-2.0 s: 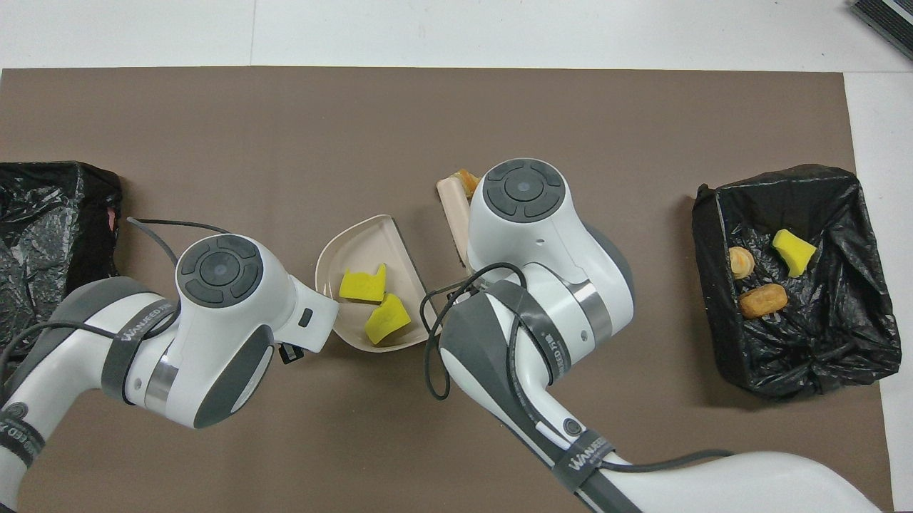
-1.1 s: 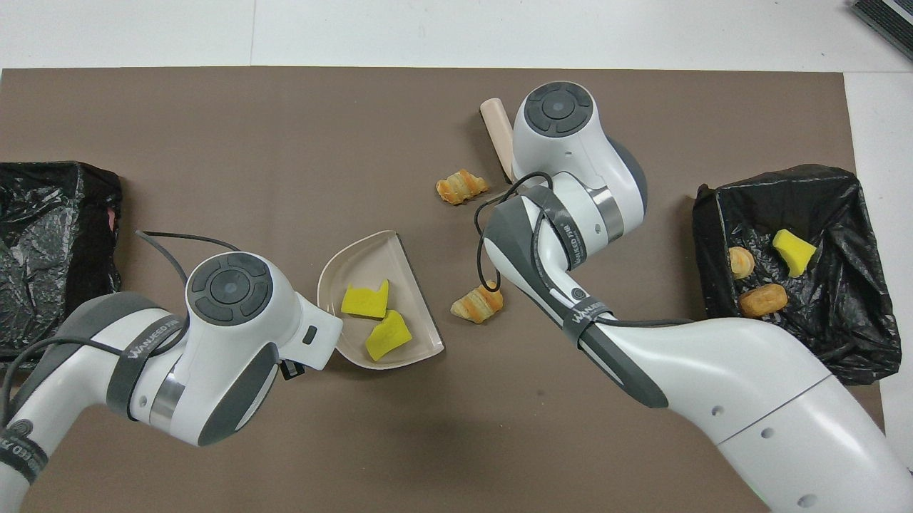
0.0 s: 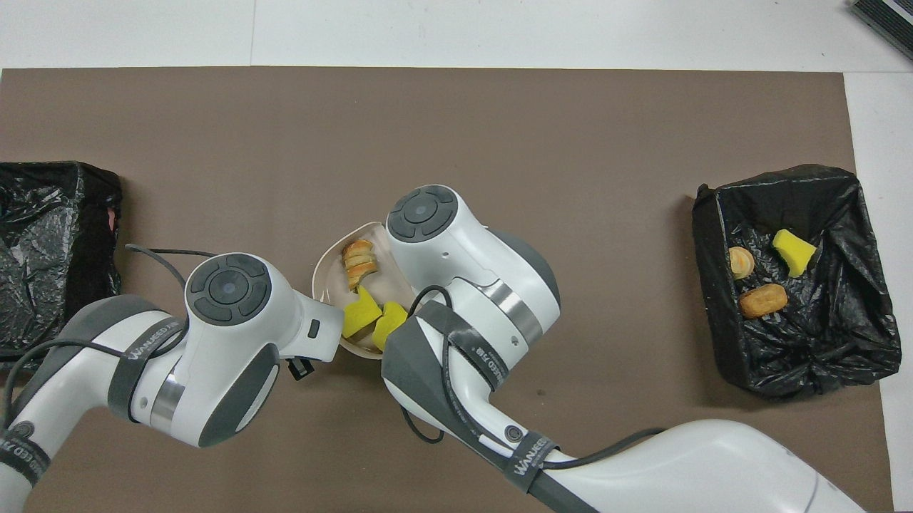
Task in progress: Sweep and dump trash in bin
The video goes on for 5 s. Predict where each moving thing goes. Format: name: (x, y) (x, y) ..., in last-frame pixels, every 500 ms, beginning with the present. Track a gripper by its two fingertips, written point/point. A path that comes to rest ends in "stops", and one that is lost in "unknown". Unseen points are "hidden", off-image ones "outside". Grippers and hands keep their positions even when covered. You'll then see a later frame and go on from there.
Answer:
beige dustpan: (358, 296) (369, 306) (369, 306) (369, 306) (369, 306) (360, 299) (330, 277) (244, 231) (107, 199) (10, 202) (4, 244)
beige hand brush: (422, 295) (526, 296) (539, 328) (493, 334) (474, 323) (460, 330) (456, 371) (425, 404) (407, 414) stops
small croissant: (359, 261) (369, 268) (369, 268) (370, 267) (371, 266) (360, 257) (324, 233) (231, 187) (77, 159) hidden hidden
small croissant: hidden (478, 302) (478, 302) (450, 310) (424, 313) (397, 305) (370, 276) (291, 220) (152, 178) (15, 182) hidden
yellow sponge piece: (361, 311) (362, 320) (362, 321) (361, 319) (357, 313) (344, 303) (314, 283) (231, 243) (92, 219) hidden hidden
yellow sponge piece: (391, 325) (392, 337) (392, 338) (388, 337) (377, 336) (361, 327) (337, 303) (263, 258) (132, 225) (5, 225) hidden
robot's left gripper: (296, 349)/(286, 334) (294, 350)/(287, 333) (294, 350)/(287, 333) (294, 350)/(287, 333) (294, 350)/(287, 333) (294, 350)/(287, 333) (267, 337)/(257, 321) (195, 311)/(180, 298) (52, 291)/(31, 281) outside outside
robot's right gripper: (485, 337)/(472, 347) (565, 332)/(551, 340) (566, 369)/(553, 374) (494, 382)/(480, 385) (447, 379)/(432, 381) (485, 375)/(468, 377) (480, 430)/(463, 430) (426, 466)/(411, 467) (418, 465)/(403, 466) (419, 465)/(403, 466) (422, 455)/(390, 457)

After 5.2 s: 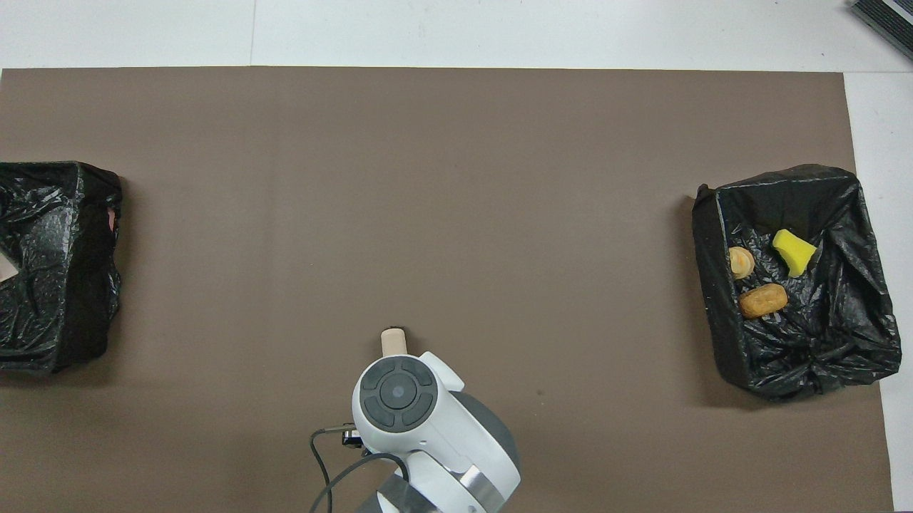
beige dustpan: (3, 266) hidden hidden hidden hidden hidden hidden hidden (26, 159) (114, 137) (266, 151)
robot's left gripper: outside outside outside outside outside outside outside outside outside (29, 202)/(8, 182) (236, 237)/(214, 227)
robot's right gripper: (418, 441)/(378, 443) (500, 340)/(440, 330) (625, 289)/(559, 274) (724, 264)/(649, 250) (797, 251)/(715, 232) (818, 250)/(736, 233) (830, 252)/(748, 236) (837, 251)/(755, 235) (846, 251)/(765, 233) stops

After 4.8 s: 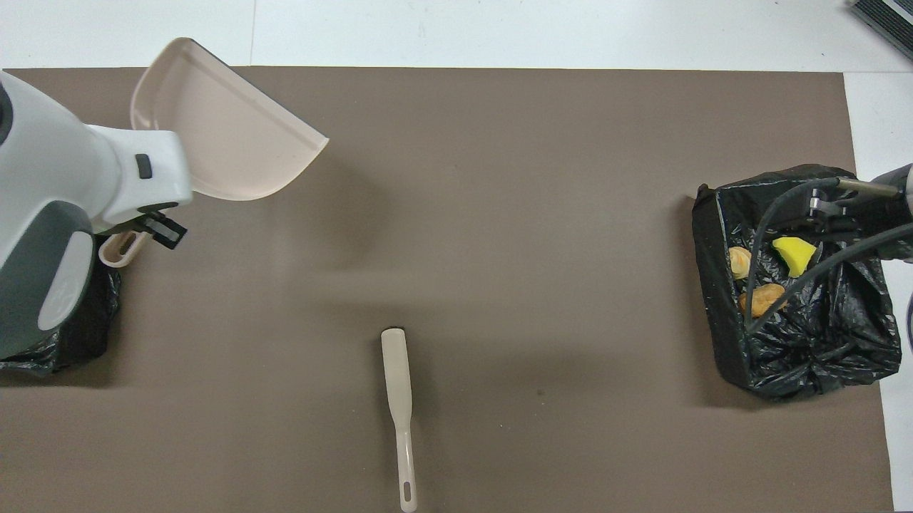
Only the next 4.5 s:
beige dustpan: (213, 137) (356, 175) (416, 188) (424, 205) (425, 213) stops
robot's left gripper: (169, 225)/(147, 212) (334, 266)/(314, 258) (403, 268)/(385, 263) (417, 268)/(399, 266) (425, 277)/(406, 276) (405, 256)/(349, 257) (250, 232)/(183, 237) (151, 238)/(75, 238) (53, 256)/outside (48, 264)/outside

